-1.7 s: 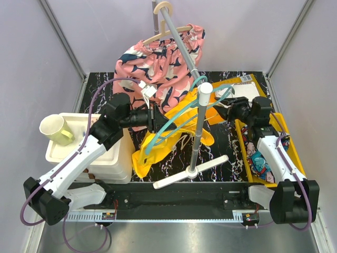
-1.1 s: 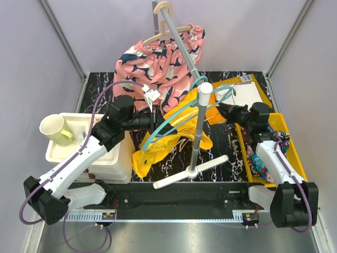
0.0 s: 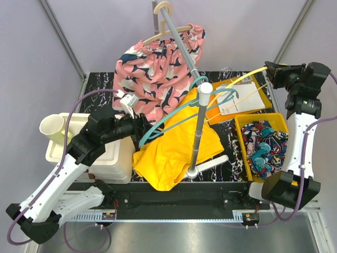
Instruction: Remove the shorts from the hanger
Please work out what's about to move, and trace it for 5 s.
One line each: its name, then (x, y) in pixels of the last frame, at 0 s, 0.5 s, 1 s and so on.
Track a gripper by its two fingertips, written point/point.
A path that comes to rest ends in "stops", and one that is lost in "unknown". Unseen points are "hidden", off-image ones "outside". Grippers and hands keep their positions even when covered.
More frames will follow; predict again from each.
yellow shorts: (176, 145) (176, 145) (176, 145) (176, 145) (176, 145) (176, 145) (176, 145) (176, 145) (176, 145) (175, 146) (183, 140)
yellow hanger: (232, 93) (223, 77) (215, 70) (206, 79) (196, 93) (183, 108) (180, 111) (183, 108) stops
robot's left gripper: (153, 126)/(163, 132) (145, 123)/(158, 128) (144, 122)/(157, 127) (144, 122)/(157, 127) (144, 122)/(157, 127) (143, 122)/(157, 127) (143, 122)/(157, 127) (140, 124)/(154, 129) (141, 127)/(154, 131) stops
robot's right gripper: (265, 65)/(265, 65) (263, 41)/(263, 41) (242, 32)/(242, 32) (232, 36)/(232, 36) (225, 57)/(224, 58) (222, 68)/(222, 80) (227, 97)/(237, 108) (216, 132)/(227, 143) (210, 124)/(222, 134) (203, 132)/(211, 136) (212, 123)/(212, 123)

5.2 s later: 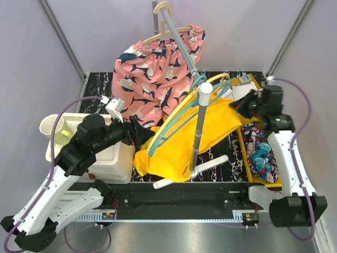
yellow shorts: (187, 138) (226, 114) (259, 96) (282, 102) (306, 125) (286, 132) (274, 142) (273, 149) (277, 147) stops
robot's left gripper: (141, 128)/(154, 132) (138, 127)/(151, 131) (137, 128)/(150, 132) (137, 129)/(150, 132) (138, 128)/(151, 131) (137, 128)/(151, 131) (137, 128)/(150, 131) (136, 128)/(150, 131) (134, 128)/(147, 132) stops
robot's right gripper: (231, 106)/(231, 106) (263, 71)/(263, 71) (303, 39)/(303, 39) outside outside outside (308, 83)/(308, 83) (320, 107)/(320, 107) (264, 127)/(264, 127) (245, 138)/(245, 138) (241, 143)/(241, 143)

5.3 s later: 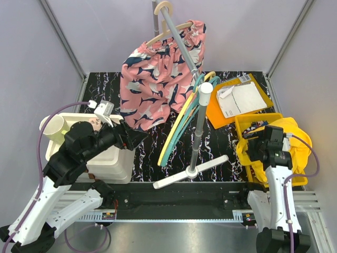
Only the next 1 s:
robot's right gripper: (244, 136)/(247, 150) (239, 121)/(248, 135) (222, 123)/(234, 134)

